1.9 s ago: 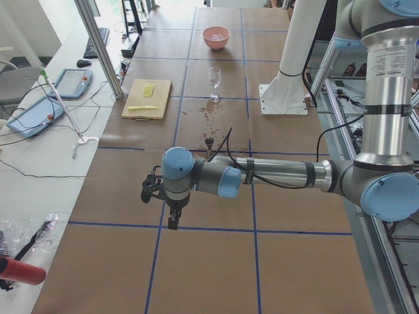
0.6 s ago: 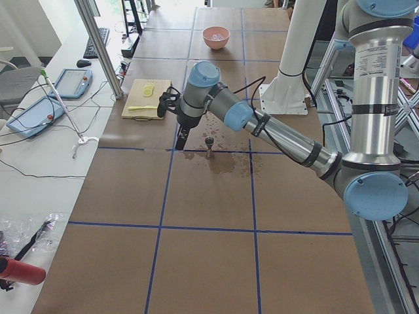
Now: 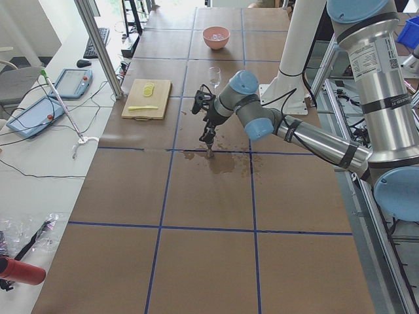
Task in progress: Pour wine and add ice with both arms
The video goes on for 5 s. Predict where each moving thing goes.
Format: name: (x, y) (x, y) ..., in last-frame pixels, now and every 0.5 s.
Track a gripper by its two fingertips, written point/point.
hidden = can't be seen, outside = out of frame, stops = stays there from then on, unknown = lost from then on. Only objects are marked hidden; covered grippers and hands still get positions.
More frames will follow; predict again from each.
robot's left gripper: (201, 140)/(204, 122) (206, 138)/(211, 122) (219, 140)/(219, 123) (226, 146)/(224, 131) (222, 151)/(221, 137) (217, 151)/(217, 137) (215, 151)/(215, 138) (213, 154)/(213, 141) (210, 154)/(209, 142) (206, 154)/(206, 143) (204, 153)/(203, 145)

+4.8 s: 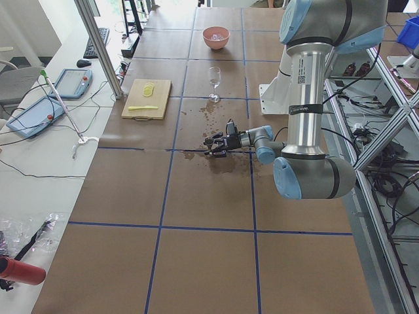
steel jigger: (209, 147) (209, 147) (209, 143) (208, 133) (208, 123) (207, 114) (205, 105) (201, 95) (204, 81) (207, 69) (209, 69)
robot's left gripper: (204, 153)/(203, 144) (204, 154)/(203, 146) (203, 151)/(202, 147) (202, 143)/(202, 140) (201, 129)/(201, 126) (199, 117)/(200, 114) (197, 110)/(198, 108) (193, 100)/(194, 97) (195, 84)/(197, 82) (199, 71)/(201, 69) (204, 73)/(205, 71)
robot's right gripper: (200, 9)/(203, 7) (200, 10)/(203, 7) (200, 10)/(203, 7) (200, 9)/(203, 7) (201, 9)/(204, 6) (202, 13)/(205, 10) (204, 22)/(207, 18) (209, 26)/(212, 21) stops

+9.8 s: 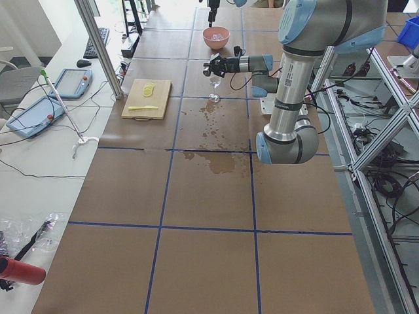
steel jigger: (211, 65) (212, 65) (212, 65) (212, 66) (213, 69) (213, 72) (212, 79) (211, 85) (210, 91) stops
robot's left gripper: (204, 66)/(204, 69) (204, 66)/(206, 68) (205, 66)/(206, 67) (204, 67)/(205, 67) (203, 70)/(205, 69) (205, 73)/(206, 72) (204, 75)/(206, 74) (204, 88)/(206, 87) (202, 91)/(204, 90) (201, 95)/(202, 93) (200, 95)/(202, 94)
robot's right gripper: (211, 29)/(214, 24) (211, 29)/(214, 24) (211, 29)/(214, 24) (211, 29)/(214, 24) (211, 29)/(214, 24) (211, 29)/(214, 24) (211, 30)/(214, 24) (211, 30)/(214, 25) (211, 32)/(214, 26) (211, 36)/(213, 30) (211, 39)/(214, 34)

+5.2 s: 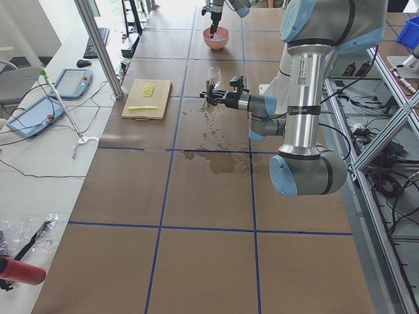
steel jigger: (209, 94) (209, 94) (209, 94) (209, 95) (209, 96) (208, 100) (208, 109) (207, 116) (207, 124) (206, 132) (206, 140)
ice cube: (215, 37) (215, 37) (215, 37) (215, 37) (216, 36) (216, 34) (216, 34) (216, 34) (214, 30) (211, 23) (208, 16)
robot's left gripper: (200, 95)/(202, 94) (200, 96)/(202, 94) (200, 96)/(202, 95) (200, 96)/(202, 95) (200, 97)/(202, 96) (200, 101)/(202, 98) (200, 110)/(202, 108) (200, 119)/(202, 116) (200, 131)/(201, 128) (198, 140)/(199, 137) (200, 145)/(201, 142)
robot's right gripper: (213, 40)/(216, 34) (214, 40)/(217, 35) (215, 41)/(216, 38) (215, 40)/(216, 38) (216, 36)/(217, 35) (217, 35)/(217, 34) (217, 36)/(217, 34) (216, 36)/(217, 34) (216, 33)/(216, 32) (212, 23)/(213, 22) (208, 18)/(209, 17)

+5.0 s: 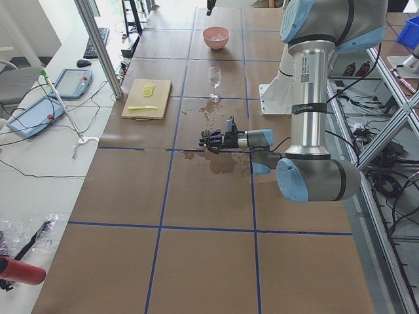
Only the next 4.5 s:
steel jigger: (206, 140) (208, 141) (209, 144) (209, 146) stops
ice cube: (208, 16) (208, 16) (208, 15) (208, 15) (208, 15) (208, 15) (208, 15) (207, 15) (207, 19) (206, 24)
robot's left gripper: (200, 145)/(200, 142) (203, 146)/(204, 143) (203, 149)/(204, 146) (204, 151)/(204, 148) (204, 151)/(204, 148) (204, 152)/(205, 147) (205, 156)/(208, 144) (208, 158)/(211, 144) (211, 160)/(215, 146) (218, 159)/(223, 146)

